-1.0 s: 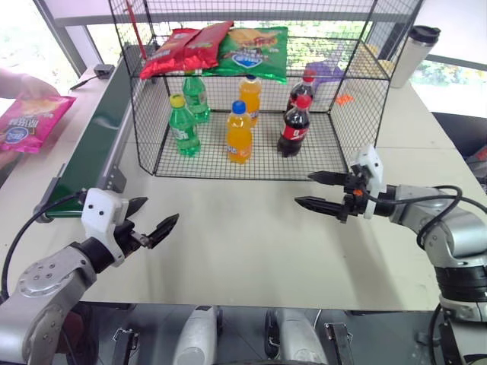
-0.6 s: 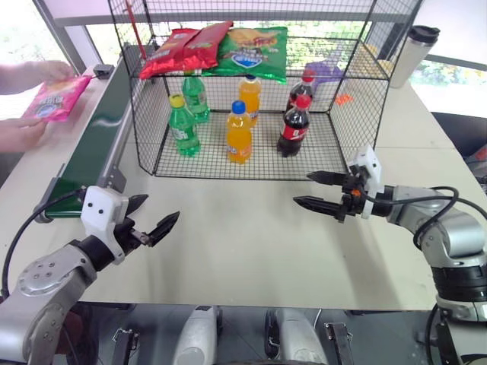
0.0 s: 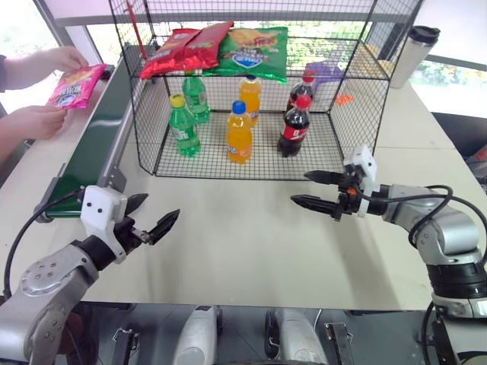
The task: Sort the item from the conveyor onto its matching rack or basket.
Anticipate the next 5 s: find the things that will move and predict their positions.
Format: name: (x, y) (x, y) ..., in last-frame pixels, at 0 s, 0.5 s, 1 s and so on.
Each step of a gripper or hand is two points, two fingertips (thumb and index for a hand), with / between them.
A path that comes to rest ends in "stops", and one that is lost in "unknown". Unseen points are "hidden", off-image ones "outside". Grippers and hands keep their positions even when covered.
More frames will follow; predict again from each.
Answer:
pink chip bag: (77, 86) (89, 64) (118, 78) (106, 100) (97, 123) (85, 146) (74, 165) (64, 180) (64, 177) (52, 167) (32, 144)
left gripper: (148, 195)/(180, 210) (148, 196)/(180, 211) (148, 192)/(180, 207) (121, 186)/(157, 198) (39, 230)/(44, 250) (26, 233)/(25, 256) (27, 208)/(30, 232) (31, 183)/(37, 209) (46, 177)/(50, 196) (44, 172)/(45, 178) (9, 141)/(14, 147)
right gripper: (304, 175)/(290, 197) (301, 170)/(288, 192) (300, 169)/(285, 191) (293, 164)/(281, 186) (252, 155)/(244, 182) (236, 154)/(229, 184) (237, 155)/(230, 185) (240, 157)/(231, 187) (242, 160)/(232, 189) stops
hand on the left: (63, 109)/(67, 113) (78, 88)/(76, 93) (87, 75)/(88, 81) (33, 130)/(22, 138) (13, 167)/(2, 178) outside outside outside outside outside outside
hand on the right: (80, 67)/(88, 64) (88, 46)/(96, 43) (113, 33)/(116, 29) outside outside outside outside outside outside outside outside

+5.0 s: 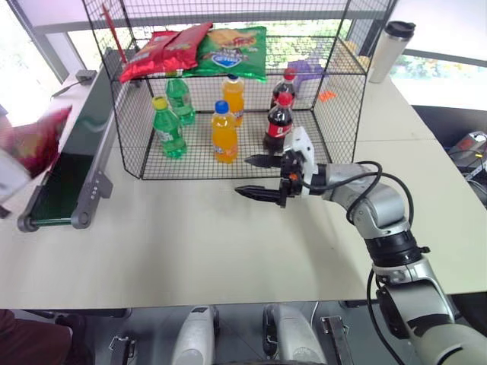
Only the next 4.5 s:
pink chip bag: (32, 144) (56, 120) (92, 93) (127, 86) (170, 110) (218, 114) (281, 64) (314, 27) (298, 33) (287, 59)
left gripper: (9, 141)/(14, 147) outside outside (83, 19)/(91, 28) (64, 24)/(77, 44) (46, 23)/(64, 48) (81, 61)/(96, 80) (107, 92)/(120, 107) (106, 97)/(120, 111) (111, 99)/(126, 112)
right gripper: (244, 160)/(234, 189) (230, 147)/(218, 172) (211, 131)/(198, 152) (198, 123)/(188, 135) (216, 116)/(211, 122) (249, 99)/(247, 101) (305, 44)/(306, 45) (327, 18)/(328, 14) (314, 46)/(316, 41) (285, 83)/(276, 73)

